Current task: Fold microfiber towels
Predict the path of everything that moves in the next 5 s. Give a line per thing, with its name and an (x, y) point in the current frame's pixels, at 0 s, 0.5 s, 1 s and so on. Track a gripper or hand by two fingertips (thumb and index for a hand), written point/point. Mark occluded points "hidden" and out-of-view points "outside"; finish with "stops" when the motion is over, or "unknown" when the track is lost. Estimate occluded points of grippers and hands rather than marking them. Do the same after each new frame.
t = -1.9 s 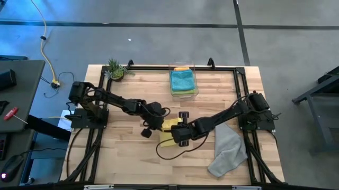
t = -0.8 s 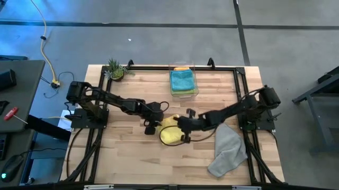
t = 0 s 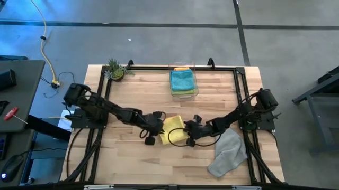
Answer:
robot's left gripper: (164, 132)/(164, 133) (165, 129)/(165, 129) (164, 126)/(164, 126) (162, 128)/(162, 128) (161, 137)/(161, 137) (164, 139)/(164, 139) (166, 141)/(166, 141) stops
robot's right gripper: (183, 131)/(183, 131) (184, 134)/(184, 134) (179, 129)/(179, 129) (173, 129)/(173, 129) (169, 128)/(169, 128) (170, 125)/(170, 125) (170, 125)/(170, 125) (169, 123)/(169, 123) (163, 125)/(163, 125) (164, 122)/(164, 122) (165, 118)/(165, 118)

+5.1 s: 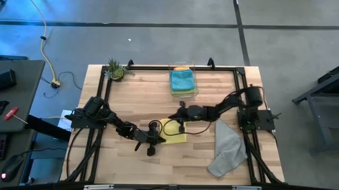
robot's left gripper: (165, 142)/(165, 142) (165, 142)/(165, 142) (165, 142)/(165, 142) (165, 142)/(165, 142) (165, 142)/(165, 142) (165, 141)/(165, 142) (165, 143)/(165, 143) (159, 142)/(159, 142) (155, 137)/(155, 137) (157, 131)/(157, 131) (157, 135)/(157, 135)
robot's right gripper: (168, 118)/(168, 118) (178, 121)/(178, 121) (179, 119)/(179, 119) (180, 117)/(180, 117) (188, 120)/(188, 118) (191, 129)/(191, 123) (193, 136)/(193, 128) (191, 135)/(191, 129) (189, 132)/(188, 130) (186, 138)/(187, 133) (182, 147)/(181, 139)

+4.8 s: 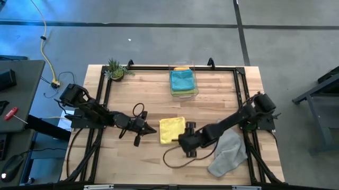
yellow microfiber towel: (173, 130) (173, 130) (172, 130) (172, 131) (171, 133) (169, 135) (169, 136) (172, 136) stops
robot's left gripper: (157, 132)/(157, 132) (159, 141)/(159, 141) (161, 144)/(160, 147) (161, 143)/(160, 149) (161, 139)/(161, 145) (159, 139)/(158, 145) (158, 141)/(158, 142) (166, 145)/(166, 145) (166, 144)/(166, 144) (166, 144)/(166, 144) (161, 143)/(161, 147)
robot's right gripper: (183, 144)/(183, 135) (181, 145)/(181, 137) (180, 140)/(180, 138) (178, 142)/(178, 142) (175, 144)/(175, 144) (174, 146)/(174, 146) (174, 147)/(174, 147) (176, 150)/(177, 141) (175, 147)/(176, 138) (174, 144)/(175, 140) (176, 143)/(176, 143)

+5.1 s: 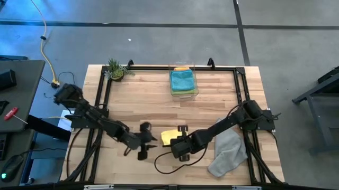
yellow microfiber towel: (174, 138) (180, 123) (183, 83) (184, 68) (182, 66) (182, 71) stops
human hand: outside outside outside outside (200, 185)/(204, 179) (202, 187)/(206, 183) (204, 189)/(207, 186) outside outside outside outside
robot's left gripper: (158, 141)/(158, 146) (152, 136)/(152, 141) (154, 139)/(153, 140) (153, 137)/(153, 137) (153, 136)/(153, 136) (152, 136)/(152, 136) (152, 137)/(152, 137) (152, 138)/(152, 138) (151, 140)/(151, 140) stops
robot's right gripper: (177, 142)/(177, 142) (182, 124)/(182, 124) (186, 83)/(186, 83) (186, 65)/(186, 65) (183, 60)/(183, 60) (183, 70)/(183, 70) (188, 83)/(187, 77) (184, 84)/(183, 78) (183, 87)/(179, 82) (179, 86)/(179, 85) (182, 83)/(180, 78)

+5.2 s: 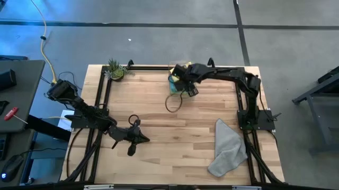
human hand: outside outside outside outside outside (195, 189)/(197, 185) (193, 186)/(195, 180) (199, 187)/(200, 181) (204, 187)/(206, 181) (203, 187)/(205, 181) outside
robot's right gripper: (186, 87)/(183, 81) (183, 84)/(181, 80) (180, 81)/(180, 81) (177, 83)/(177, 83) (179, 85)/(178, 79) (181, 84)/(181, 83) (177, 77)/(177, 77) (180, 75)/(180, 74) (183, 76)/(183, 76) (185, 79)/(185, 79) (179, 83)/(179, 83)

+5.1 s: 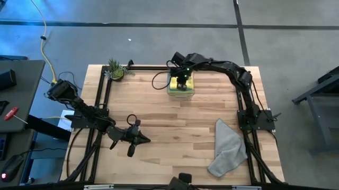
grey microfiber towel: (228, 149) (228, 149) (228, 149) (228, 149) (228, 149) (228, 149) (228, 149) (228, 150) (226, 150) (220, 150) (208, 149)
robot's left gripper: (151, 141)/(151, 141) (151, 141)/(151, 141) (149, 137)/(149, 137) (151, 131)/(151, 131) stops
robot's right gripper: (178, 84)/(178, 84) (175, 85)/(175, 85) (170, 86)/(170, 86) (181, 101)/(181, 101) (197, 124)/(197, 124) (206, 146)/(206, 145) (219, 179)/(219, 173) (220, 176)/(220, 170) (219, 171)/(219, 170) (207, 164)/(207, 164) (187, 139)/(187, 139)

